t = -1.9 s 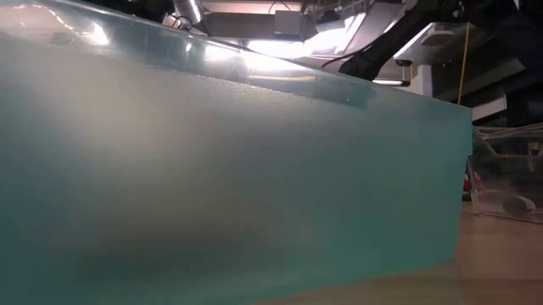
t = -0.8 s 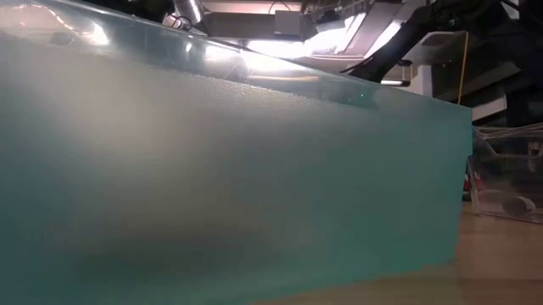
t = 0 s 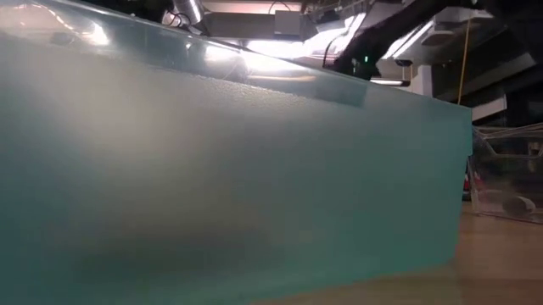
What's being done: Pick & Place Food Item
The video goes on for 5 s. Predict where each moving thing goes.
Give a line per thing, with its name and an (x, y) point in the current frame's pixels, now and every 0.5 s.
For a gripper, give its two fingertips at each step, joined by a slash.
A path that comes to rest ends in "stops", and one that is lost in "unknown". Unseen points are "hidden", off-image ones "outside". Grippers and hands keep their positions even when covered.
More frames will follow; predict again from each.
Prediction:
right gripper: (329, 171)/(359, 171) (329, 157)/(359, 157) (335, 176)/(365, 176) (338, 165)/(367, 165) (334, 173)/(362, 173) (330, 180)/(357, 180) (327, 188)/(352, 188) (327, 195)/(348, 195) (327, 197)/(342, 197) (327, 197)/(340, 197) (318, 182)/(331, 182)

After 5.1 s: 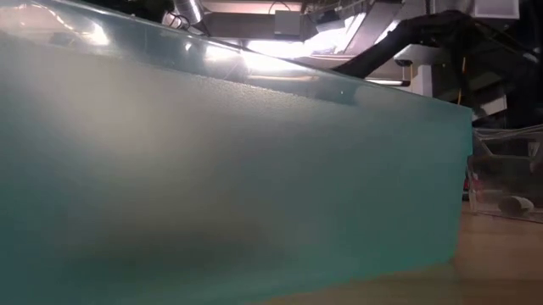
right gripper: (316, 178)/(329, 178) (326, 109)/(339, 109) (337, 40)/(350, 40) (395, 40)/(409, 34) (484, 58)/(511, 51) (528, 115)/(541, 106) (450, 68)/(479, 89) (381, 60)/(445, 65) (361, 72)/(420, 114) (356, 152)/(399, 161) (343, 163)/(380, 166)

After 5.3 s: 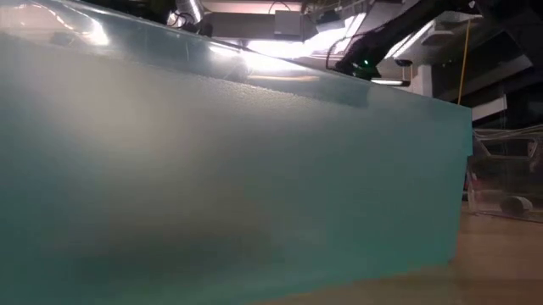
right gripper: (335, 169)/(369, 169) (322, 171)/(355, 171) (323, 180)/(355, 180) (326, 185)/(356, 185) (328, 191)/(355, 191) (328, 195)/(352, 195) (326, 198)/(348, 198) (326, 197)/(345, 197) (324, 196)/(341, 196) (322, 195)/(338, 195) (319, 194)/(334, 194)

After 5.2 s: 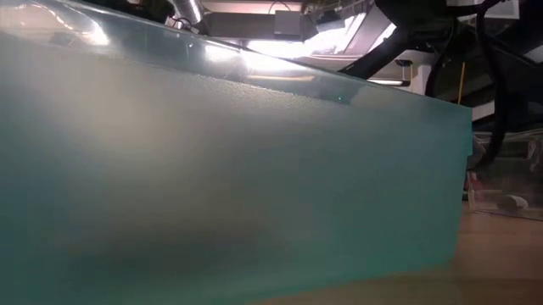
right gripper: (318, 193)/(333, 193) (318, 193)/(333, 193) (318, 193)/(333, 193) (321, 195)/(335, 195) (321, 195)/(335, 195) (321, 195)/(335, 195) (321, 195)/(335, 195) (321, 195)/(335, 195) (320, 194)/(335, 194) (328, 176)/(342, 175) (375, 114)/(391, 112)

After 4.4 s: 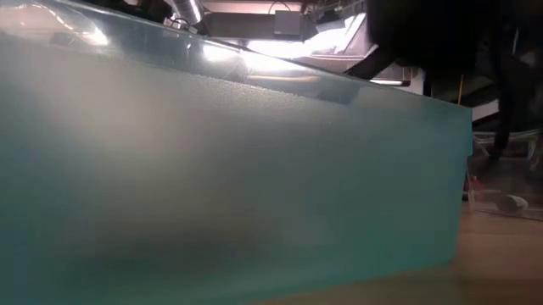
right gripper: (318, 188)/(333, 188) (365, 126)/(381, 125) (412, 65)/(430, 61) (480, 49)/(500, 43) (513, 68)/(539, 59) (413, 64)/(475, 68) (382, 62)/(434, 65) (350, 72)/(411, 114) (373, 139)/(421, 154) (391, 165)/(434, 168) (392, 162)/(431, 164)

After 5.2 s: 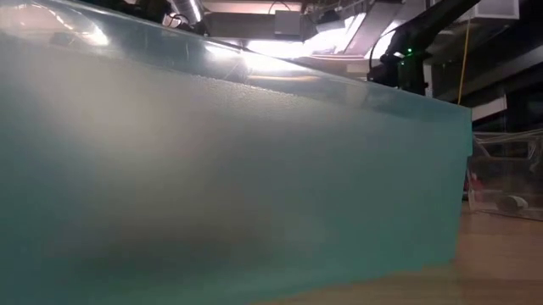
right gripper: (390, 161)/(428, 163) (425, 148)/(459, 135) (444, 147)/(475, 131) (441, 165)/(471, 161) (441, 175)/(469, 172) (441, 185)/(467, 182) (441, 193)/(463, 193) (428, 191)/(449, 191) (425, 190)/(446, 190) (433, 178)/(454, 178) (437, 180)/(458, 180)

